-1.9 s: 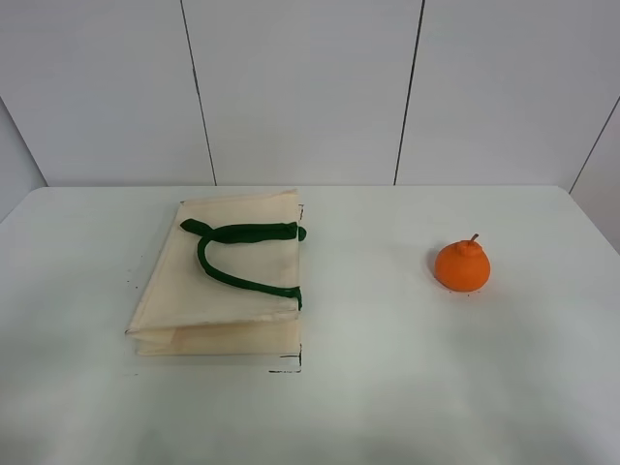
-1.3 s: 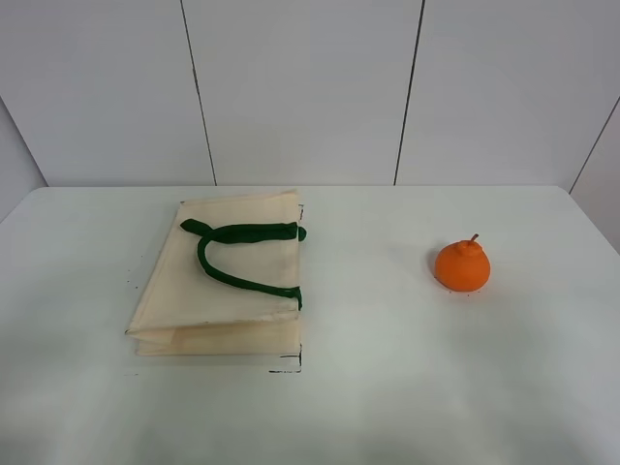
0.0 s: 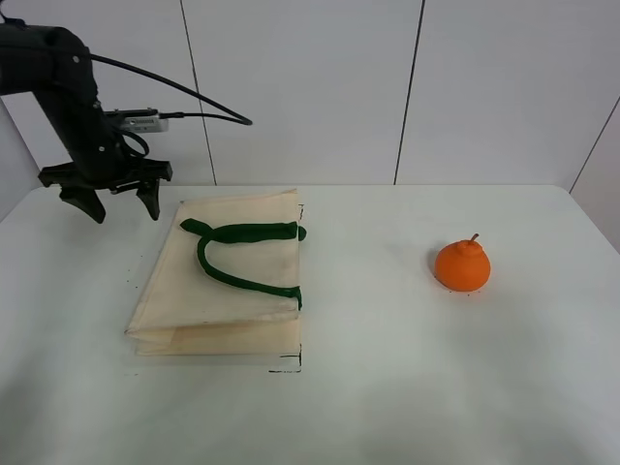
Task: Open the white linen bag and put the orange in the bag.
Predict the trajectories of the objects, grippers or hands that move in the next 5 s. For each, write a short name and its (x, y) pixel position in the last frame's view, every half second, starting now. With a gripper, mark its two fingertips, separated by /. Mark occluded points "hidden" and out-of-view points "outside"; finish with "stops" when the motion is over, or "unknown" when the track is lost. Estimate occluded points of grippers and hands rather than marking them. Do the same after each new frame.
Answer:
white linen bag with green handles: (225, 275) (225, 275) (225, 275) (225, 275) (224, 275) (223, 271) (222, 248) (222, 236) stops
left gripper: (100, 223)/(156, 220) (169, 235)/(219, 229) (178, 265)/(227, 265) (189, 272)/(229, 271) (199, 262)/(207, 262) (187, 164)/(193, 164) (158, 93)/(166, 94) (144, 54)/(154, 56) stops
right gripper: outside outside outside outside outside outside outside outside (446, 230)/(503, 226) (427, 247)/(479, 240) (430, 267)/(480, 255)

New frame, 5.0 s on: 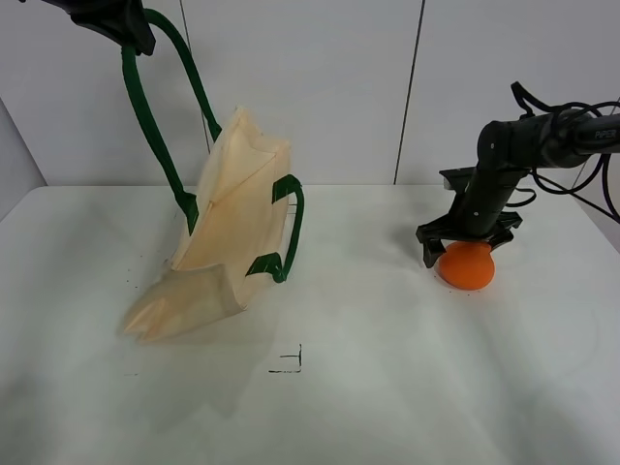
white linen bag with green handles: (222, 235) (222, 235) (222, 235) (224, 238) (224, 239) (219, 237) (221, 237) (228, 241) (233, 242) stops
orange: (466, 264) (467, 260) (417, 171) (297, 172) (264, 216) (250, 210) (253, 209) (228, 246) (213, 268) stops
left gripper: (141, 53)/(151, 55) (141, 53)/(151, 55) (141, 53)/(151, 55) (149, 54)/(159, 56) (149, 54)/(159, 56) (151, 54)/(161, 56) (159, 55)/(169, 56) stops
right gripper: (428, 267)/(480, 256) (451, 258)/(469, 248) (404, 165)/(422, 158) (283, 166)/(299, 160) (252, 210)/(265, 202) (240, 202)/(251, 195) (243, 202)/(255, 195) (230, 212)/(266, 218) (262, 227)/(314, 230) (356, 231)/(412, 217) (434, 212)/(493, 206)

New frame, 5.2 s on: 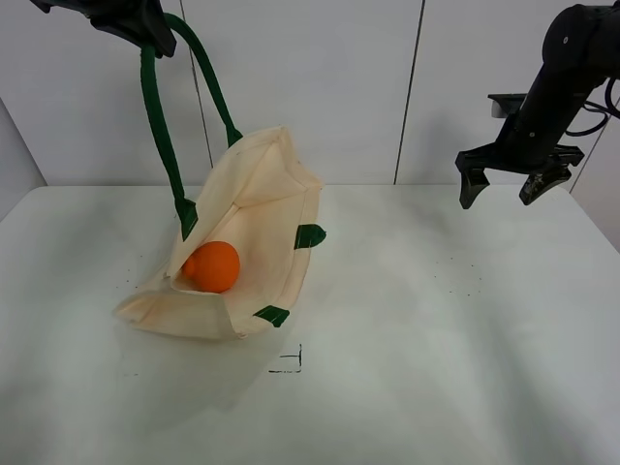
white linen bag with green handles: (234, 241) (234, 241) (234, 241) (234, 241) (235, 253) (237, 275) stops
left gripper: (161, 56)/(171, 56) (161, 56)/(171, 56) (161, 56)/(171, 56) (161, 57)/(171, 57) (183, 91)/(193, 91) (223, 169)/(240, 171) (216, 219)/(251, 223) (161, 223)/(201, 226) (95, 214)/(138, 212) (41, 225)/(93, 222) (5, 238)/(66, 235)
right gripper: (465, 208)/(525, 204) (508, 248)/(578, 241) outside outside outside outside outside outside outside outside outside

